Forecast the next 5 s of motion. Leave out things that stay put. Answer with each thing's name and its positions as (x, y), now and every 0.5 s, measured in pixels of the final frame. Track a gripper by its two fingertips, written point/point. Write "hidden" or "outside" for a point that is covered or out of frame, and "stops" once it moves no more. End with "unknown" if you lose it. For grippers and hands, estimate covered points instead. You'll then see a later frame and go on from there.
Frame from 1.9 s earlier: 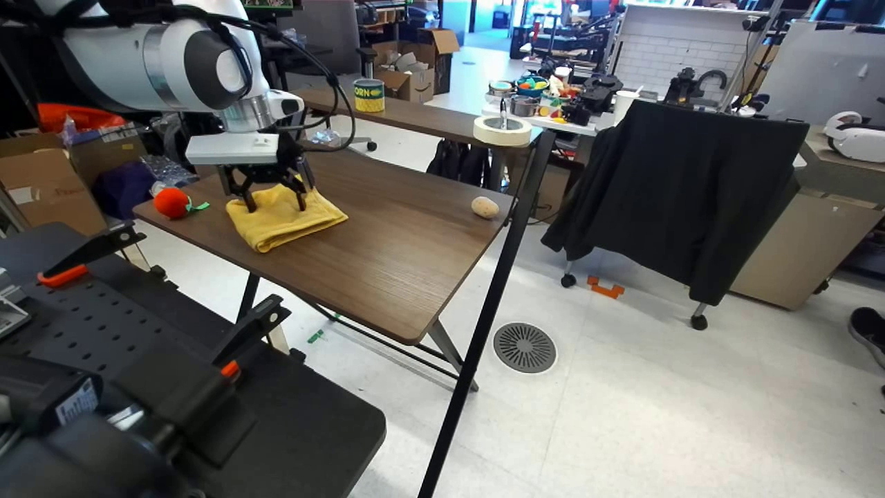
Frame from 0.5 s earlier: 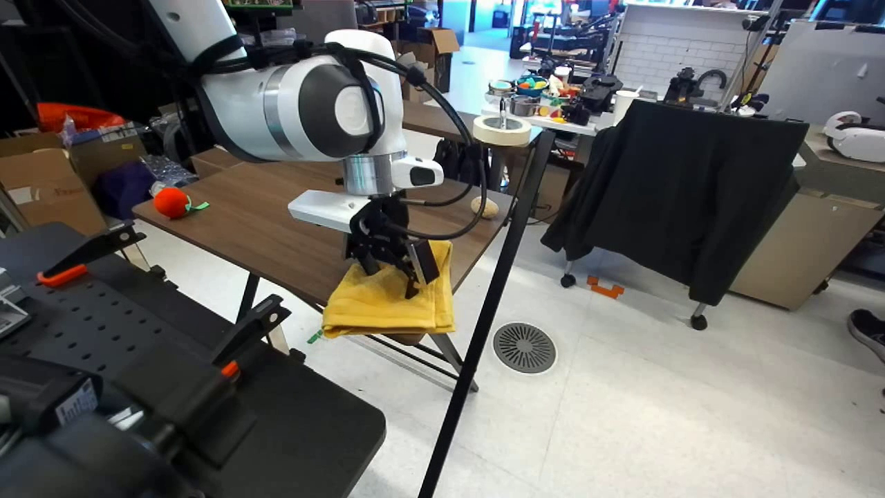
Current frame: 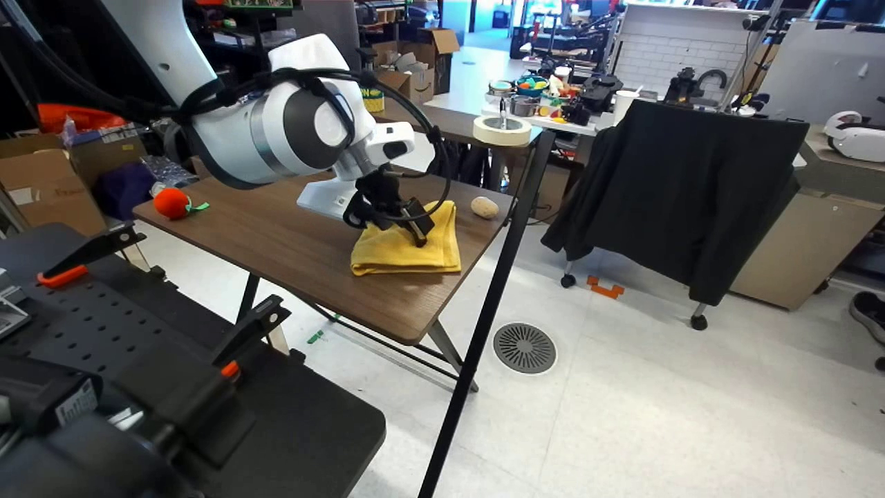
yellow cloth: (408, 241) (354, 200) (312, 191) stops
red plush tomato: (174, 203) (174, 203) (174, 203) (174, 203) (174, 203) (174, 203) (192, 198) (259, 178) (345, 175) (417, 207) (426, 228)
gripper: (423, 247)/(391, 239) (365, 206)/(333, 203) (321, 182)/(283, 182) (261, 141)/(215, 145) (206, 157)/(153, 160) (203, 191)/(149, 194) (195, 205)/(164, 207) (233, 180)/(217, 181) (359, 181)/(344, 181) (438, 211)/(423, 209) (437, 240)/(426, 236)

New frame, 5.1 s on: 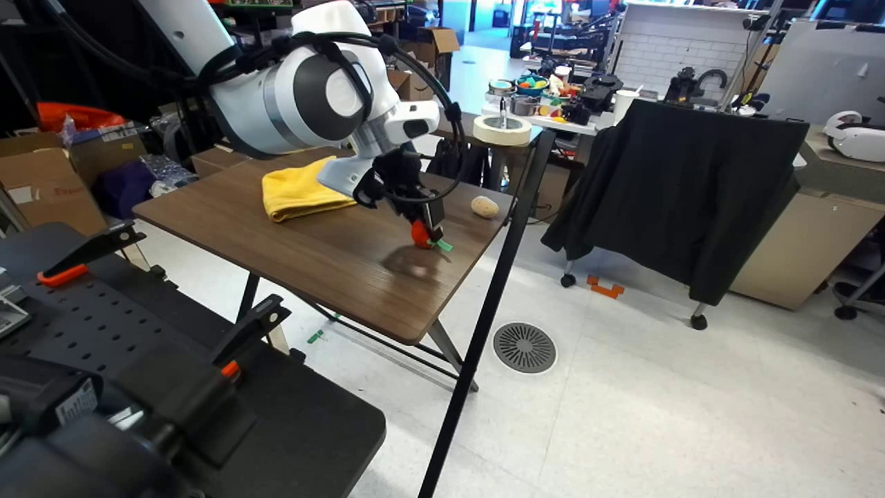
yellow cloth: (310, 190) (310, 190) (310, 190) (310, 190) (310, 190) (310, 190) (311, 191) (337, 201) (408, 213) (349, 185) (291, 173)
red plush tomato: (425, 232) (427, 231) (429, 230) (430, 230) (430, 230) (430, 230) (430, 230) (436, 233) (467, 277) (494, 416) hidden
gripper: (437, 238)/(422, 232) (426, 179)/(396, 171) (363, 119)/(330, 110) (341, 124)/(308, 114) (320, 166)/(288, 155) (310, 198)/(279, 187) (311, 201)/(279, 190) (340, 229)/(311, 215) (417, 237)/(394, 216) (348, 204)/(324, 188) (294, 190)/(265, 177)

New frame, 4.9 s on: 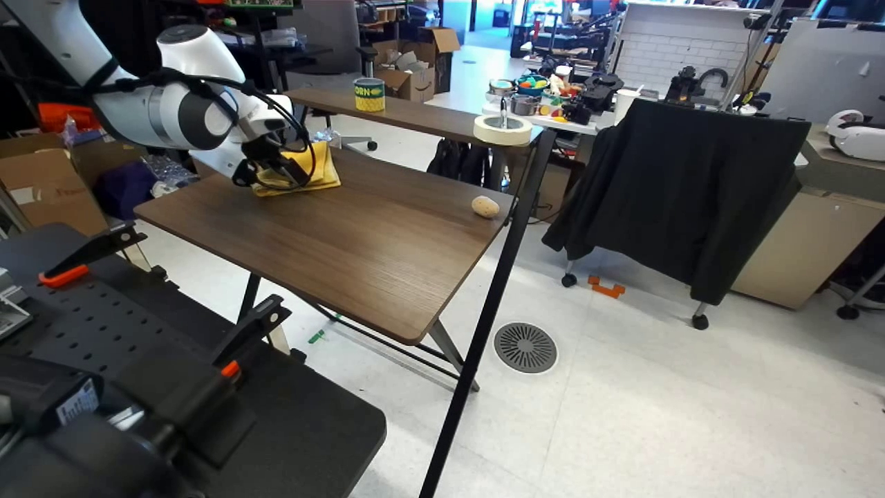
yellow cloth: (297, 170) (293, 188) (345, 221) (334, 227) (256, 214) (217, 207) (302, 225) (375, 261) (404, 275) (423, 255) (393, 230)
gripper: (302, 190)/(275, 176) (293, 207)/(260, 193) (362, 256)/(330, 239) (347, 250)/(310, 241) (265, 226)/(222, 225) (233, 223)/(185, 225) (320, 244)/(276, 241) (387, 284)/(346, 276) (409, 309)/(378, 289) (413, 272)/(390, 251) (443, 272)/(423, 250)

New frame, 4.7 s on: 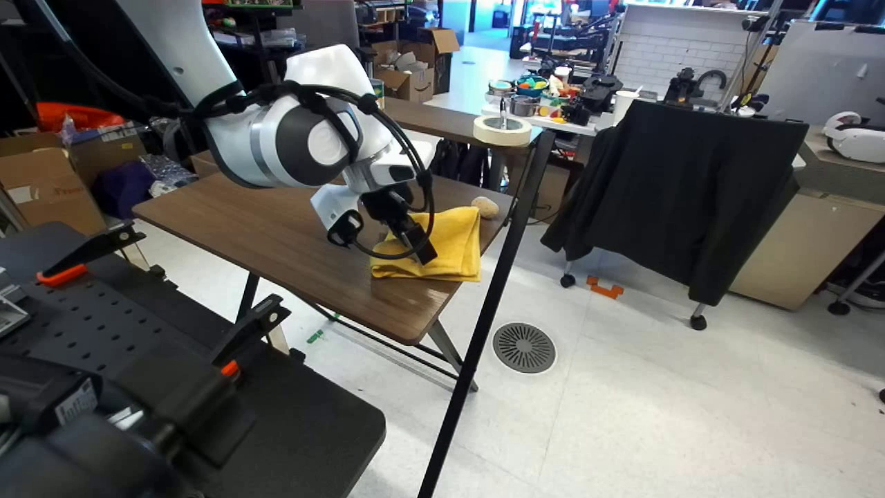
yellow cloth: (430, 246) (374, 222) (318, 198) (344, 207) (371, 217) (311, 190) (296, 174) (348, 183) (400, 192) (297, 189) (217, 191)
gripper: (428, 270)/(407, 249) (431, 261)/(409, 241) (325, 221)/(298, 205) (342, 231)/(315, 212) (373, 243)/(346, 224) (315, 211)/(284, 200) (304, 196)/(273, 187) (345, 194)/(317, 185) (402, 211)/(375, 202) (326, 201)/(293, 198) (214, 204)/(170, 206)

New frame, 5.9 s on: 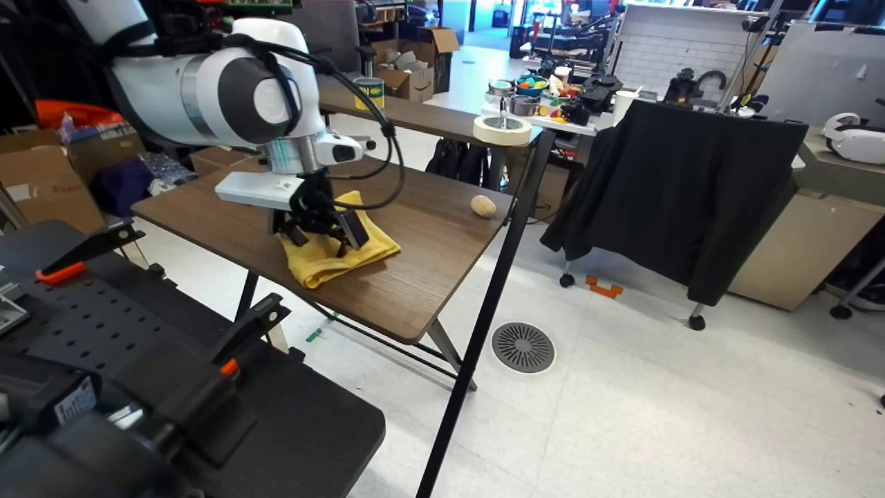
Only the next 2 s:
yellow cloth: (336, 243) (402, 290) (362, 257) (279, 217) (290, 209)
gripper: (345, 265)/(303, 258) (408, 317)/(369, 300) (367, 282)/(333, 268) (285, 241)/(249, 232) (307, 187)/(271, 178)

